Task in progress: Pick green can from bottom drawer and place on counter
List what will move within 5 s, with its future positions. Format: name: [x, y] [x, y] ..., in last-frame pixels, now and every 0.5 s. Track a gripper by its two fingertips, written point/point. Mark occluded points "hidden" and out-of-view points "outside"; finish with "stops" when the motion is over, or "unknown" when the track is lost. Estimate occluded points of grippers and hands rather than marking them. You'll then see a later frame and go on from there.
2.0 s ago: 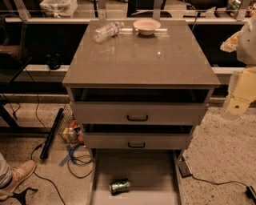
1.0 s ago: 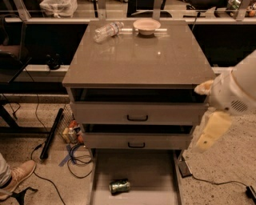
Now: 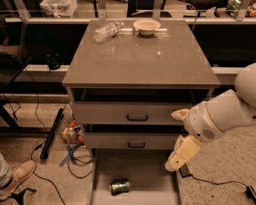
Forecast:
robot gripper: [172, 115]/[168, 169] [160, 131]/[160, 182] [156, 140]/[156, 187] [155, 144]/[155, 189] [154, 148]/[154, 191] [149, 154]/[148, 194] [143, 163]/[143, 199] [141, 162]/[142, 199] [135, 162]/[138, 197] [129, 162]/[133, 197] [123, 165]/[128, 199]

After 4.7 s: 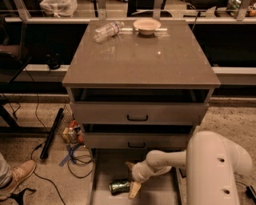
green can: [120, 186] [120, 186] [120, 186] [120, 186] [120, 186] [122, 184] [130, 180] [137, 176] [142, 175] [149, 172] [155, 170]
robot gripper: [126, 163]/[131, 198] [121, 165]/[126, 199] [119, 168]/[124, 200] [118, 171]/[122, 200] [118, 174]/[121, 197] [120, 175]/[121, 192] [127, 171]/[128, 187] [134, 168]/[136, 184] [138, 166]/[142, 183] [145, 164]/[148, 181] [152, 162]/[154, 179]

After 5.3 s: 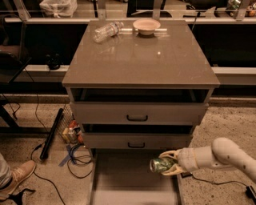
green can: [163, 165] [172, 152] [178, 142] [183, 137] [200, 121] [206, 101] [206, 85] [196, 72] [187, 58] [178, 53] [172, 51]
robot gripper: [159, 156]/[162, 174] [167, 144]/[171, 162] [173, 132]/[178, 152] [178, 127]/[184, 147] [194, 111]/[200, 133] [202, 91]/[205, 114] [202, 72]/[204, 97] [194, 59]/[194, 83] [186, 46]/[184, 69] [176, 41]/[173, 61] [170, 40]/[167, 59]

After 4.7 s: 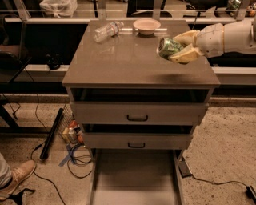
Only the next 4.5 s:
green can: [175, 51] [170, 51] [166, 52] [162, 53] [160, 54] [159, 55] [159, 55] [157, 55] [155, 56] [153, 56]
robot gripper: [173, 39]/[170, 59] [169, 40]/[166, 59] [164, 41]/[161, 59] [161, 42]/[157, 59] [159, 44]/[155, 60] [158, 45]/[154, 61] [157, 45]/[153, 60] [159, 43]/[155, 61] [166, 39]/[160, 63] [174, 34]/[165, 66]

